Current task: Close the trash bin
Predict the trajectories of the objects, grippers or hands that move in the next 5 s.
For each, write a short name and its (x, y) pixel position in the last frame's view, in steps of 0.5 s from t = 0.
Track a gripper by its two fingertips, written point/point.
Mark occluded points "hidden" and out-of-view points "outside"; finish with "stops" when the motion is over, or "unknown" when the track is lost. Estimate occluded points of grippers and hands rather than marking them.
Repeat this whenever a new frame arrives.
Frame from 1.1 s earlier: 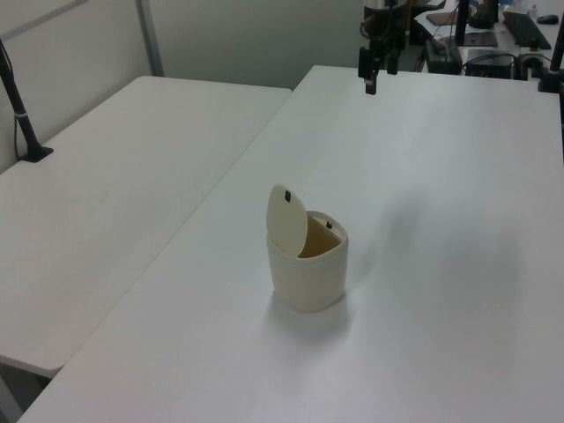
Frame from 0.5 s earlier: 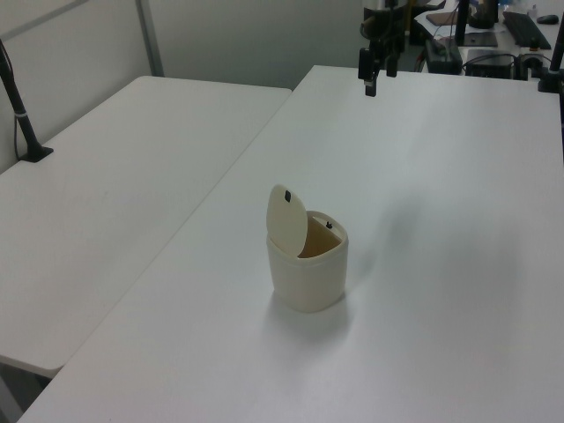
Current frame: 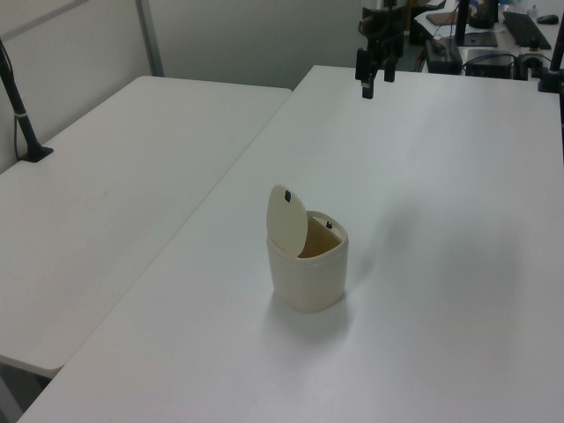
cream trash bin lid: (287, 220) (287, 220) (287, 220) (287, 220) (287, 220) (287, 220) (287, 220) (291, 221) (299, 224) (305, 229) (306, 233)
gripper: (390, 83)/(370, 99) (389, 86)/(371, 101) (380, 98)/(378, 101) (360, 95)/(362, 97) (318, 114)/(318, 114) (286, 168)/(287, 168) (272, 181)/(272, 181) (277, 192)/(277, 192) (304, 202)/(304, 202) (319, 220)/(319, 220) (323, 229)/(323, 229)

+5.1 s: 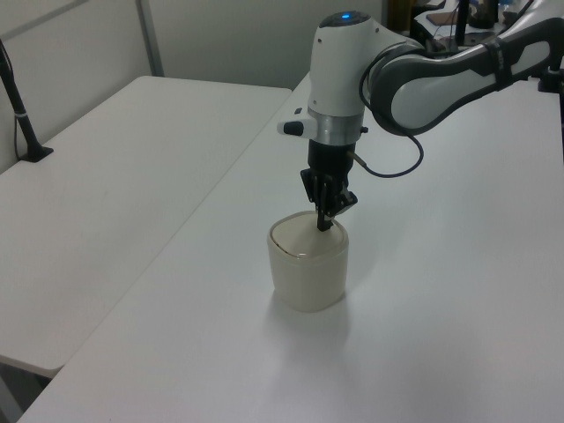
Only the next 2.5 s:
gripper: (323, 229)/(323, 229) (314, 207)/(329, 222) (311, 186)/(336, 213) (342, 129)/(362, 153) (401, 62)/(403, 79) (422, 50)/(408, 66)

